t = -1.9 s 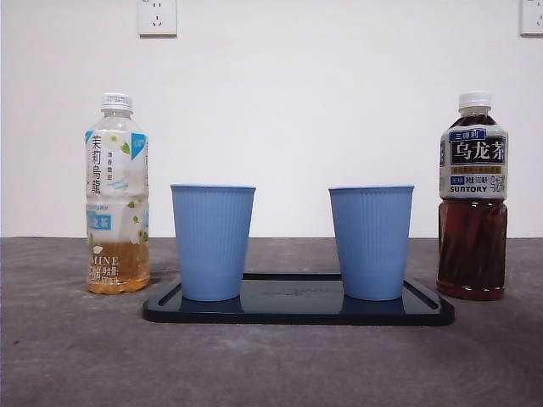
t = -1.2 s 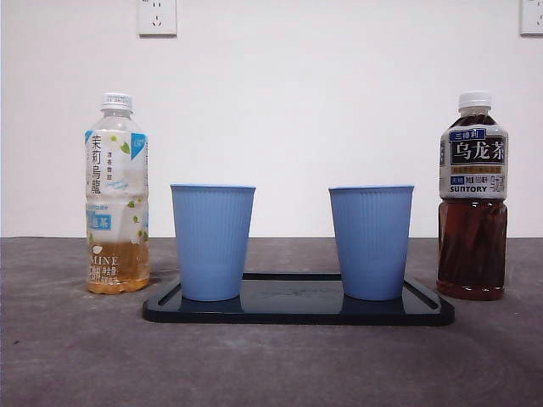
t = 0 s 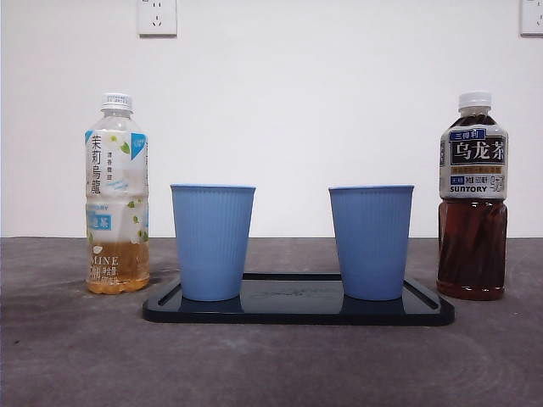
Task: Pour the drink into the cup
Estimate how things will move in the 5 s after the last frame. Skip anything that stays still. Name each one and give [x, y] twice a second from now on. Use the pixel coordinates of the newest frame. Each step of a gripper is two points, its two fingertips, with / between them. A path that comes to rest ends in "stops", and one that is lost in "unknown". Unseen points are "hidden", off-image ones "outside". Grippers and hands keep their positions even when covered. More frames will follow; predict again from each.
dark oolong tea bottle: [473, 199] [473, 199] [473, 199] [473, 199] [473, 199] [473, 199] [473, 199] [482, 188] [493, 107] [506, 84] [490, 94]
left gripper: outside [15, 14]/[0, 38] [17, 12]/[0, 38] [19, 11]/[0, 37] [19, 11]/[0, 37] [19, 11]/[0, 37] [19, 11]/[0, 37] [19, 11]/[0, 37] [19, 10]/[0, 37] [25, 3]/[0, 29] outside
right gripper: outside [538, 43]/[541, 72] [511, 73]/[541, 102] [468, 163]/[535, 189] [462, 199]/[526, 217] [446, 220]/[505, 231] [435, 219]/[481, 225] [447, 207]/[484, 210] [463, 129]/[500, 125] [519, 125]/[537, 111] [531, 131]/[541, 115]

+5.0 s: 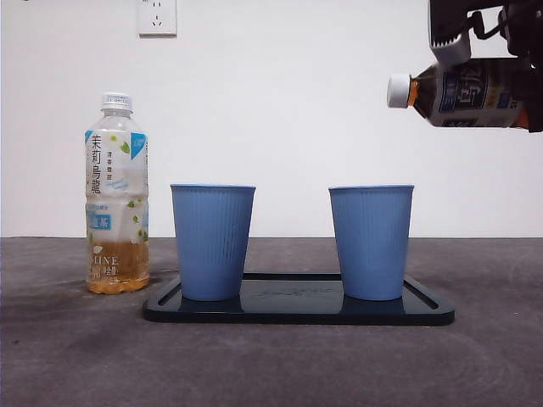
dark oolong tea bottle: [490, 93] [484, 113] [480, 126] [484, 83] [494, 36] [481, 126] [460, 187] [455, 198] [466, 198] stops
left gripper: outside outside outside outside [27, 0]/[0, 27] [33, 6]/[0, 32] [35, 7]/[0, 33] [35, 7]/[0, 33] [35, 7]/[0, 33] [35, 7]/[0, 34] [33, 11]/[0, 38]
right gripper: [531, 131]/[541, 114] [529, 143]/[541, 124] [527, 153]/[541, 133] [496, 113]/[523, 97] [466, 56]/[502, 49] [450, 147]/[487, 146] [430, 206]/[468, 208] [422, 217]/[465, 219] [427, 214]/[473, 214] [428, 214]/[486, 209] [444, 197]/[509, 194]

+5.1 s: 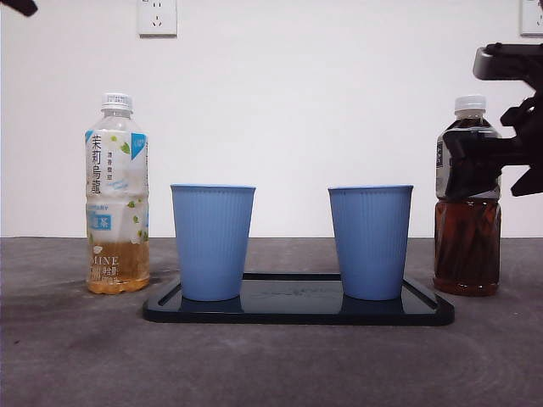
jasmine tea bottle with white label: [117, 198] [117, 198] [117, 198] [117, 198] [117, 198] [116, 198] [109, 194] [86, 175] [65, 138] [56, 107] [56, 98]
left gripper: [33, 12]/[0, 38] [64, 59]/[1, 102] [117, 187]/[44, 207] [148, 220]/[80, 232] [151, 228]/[83, 237] [147, 216]/[93, 223] [137, 214]/[92, 219] [110, 200]/[66, 199] [76, 167]/[35, 163] [48, 140]/[9, 135] [32, 134]/[1, 126]
right gripper: [446, 194]/[512, 192] [484, 140]/[541, 163] [528, 15]/[541, 46] [534, 2]/[541, 32] [535, 3]/[541, 33] [535, 3]/[541, 33] [535, 3]/[541, 33] [535, 3]/[541, 33] [535, 3]/[541, 33] [535, 5]/[541, 36] [536, 8]/[541, 38]

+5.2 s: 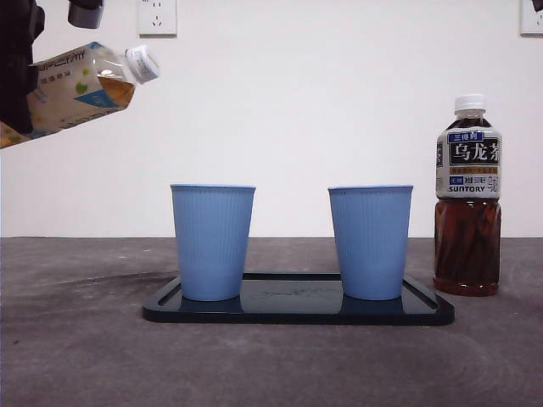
jasmine tea bottle with white label: [56, 96] [68, 117] [83, 131] [86, 134] [86, 135] [85, 134] [81, 118] [70, 60] [64, 81] [92, 141] [110, 181]
left gripper: [28, 131]/[0, 123] [38, 146]/[4, 136] [54, 158]/[19, 145] [56, 161]/[21, 148] [56, 161]/[21, 148] [59, 161]/[23, 149] [67, 146]/[30, 134] [89, 84]/[45, 75] [97, 98]/[48, 109] [123, 162]/[76, 172] [139, 201]/[94, 208]
right gripper: [536, 8]/[541, 39] [538, 18]/[541, 48] [537, 17]/[541, 47] [537, 17]/[541, 47] [537, 17]/[541, 47] [537, 17]/[541, 48] [538, 19]/[541, 50] [540, 24]/[541, 54] stops

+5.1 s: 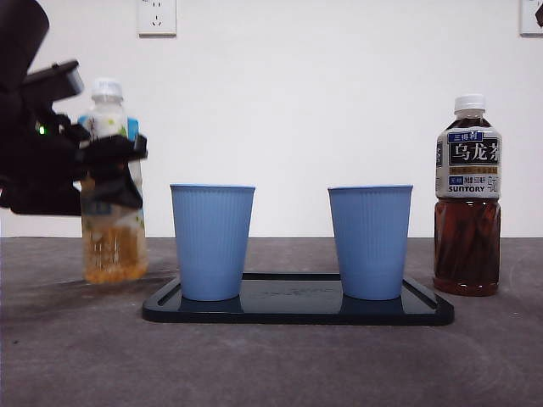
jasmine tea bottle with white label: [112, 186] [115, 197] stops
left gripper: [141, 205]/[96, 212] [143, 216]/[98, 221] [149, 217]/[94, 223] [148, 228]/[82, 235] [114, 188]/[38, 201] [56, 125]/[5, 147] [10, 82]/[0, 110] outside outside outside outside

